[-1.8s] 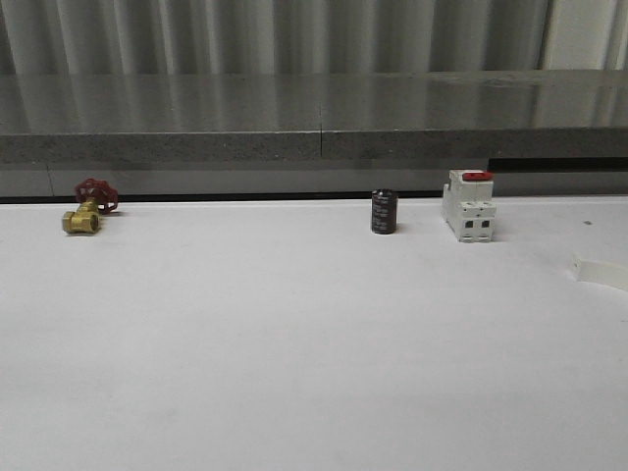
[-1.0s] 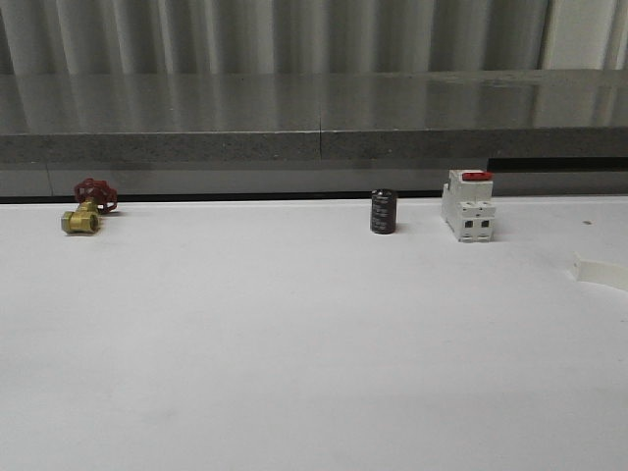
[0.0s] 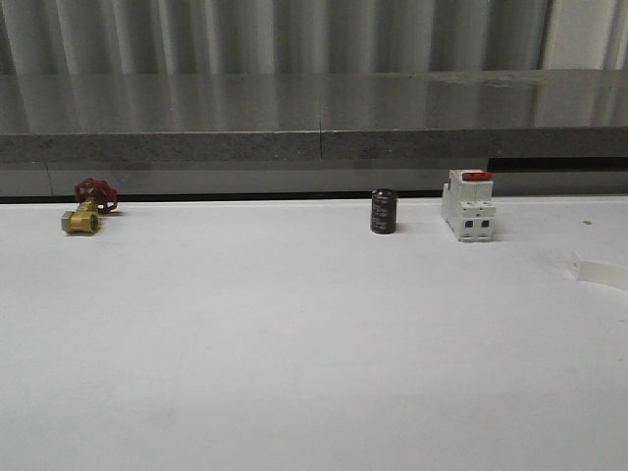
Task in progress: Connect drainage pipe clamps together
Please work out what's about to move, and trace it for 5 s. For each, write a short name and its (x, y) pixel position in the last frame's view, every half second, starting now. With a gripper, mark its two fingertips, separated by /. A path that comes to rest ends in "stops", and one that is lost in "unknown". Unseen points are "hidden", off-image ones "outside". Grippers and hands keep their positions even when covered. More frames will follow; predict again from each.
robot's left gripper: outside outside outside outside (31, 251)/(48, 249) (130, 296)/(148, 294) (121, 238)/(145, 236) outside outside stops

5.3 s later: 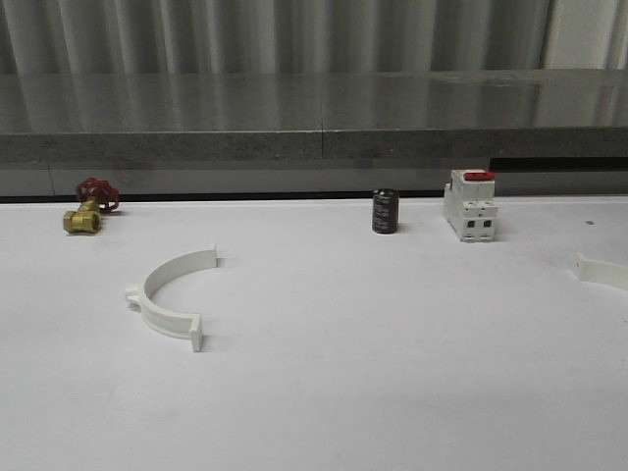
white half-ring pipe clamp: (604, 273) (604, 273) (603, 269) (529, 227) (408, 240) (315, 268) (272, 294) (259, 294) (253, 294) stops
robot's right gripper: outside outside outside (585, 241)/(609, 243) (420, 227)/(444, 230) (315, 273)/(338, 275) (291, 289)/(313, 291) (282, 290)/(304, 292) (277, 289)/(299, 292) (255, 267)/(308, 271) (335, 186)/(336, 186)

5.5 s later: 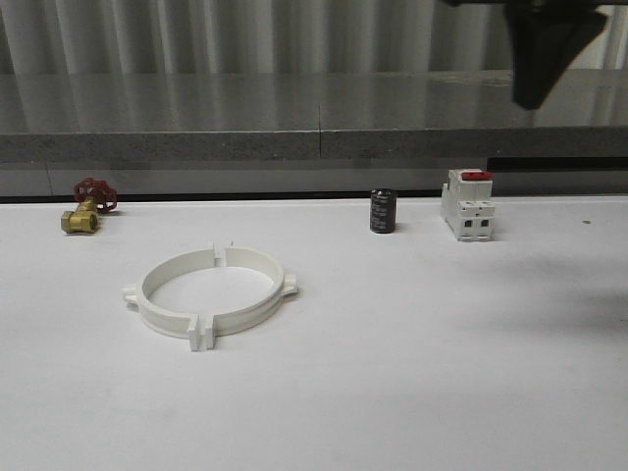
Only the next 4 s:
robot's right gripper: (529, 100)/(529, 100) outside outside stops

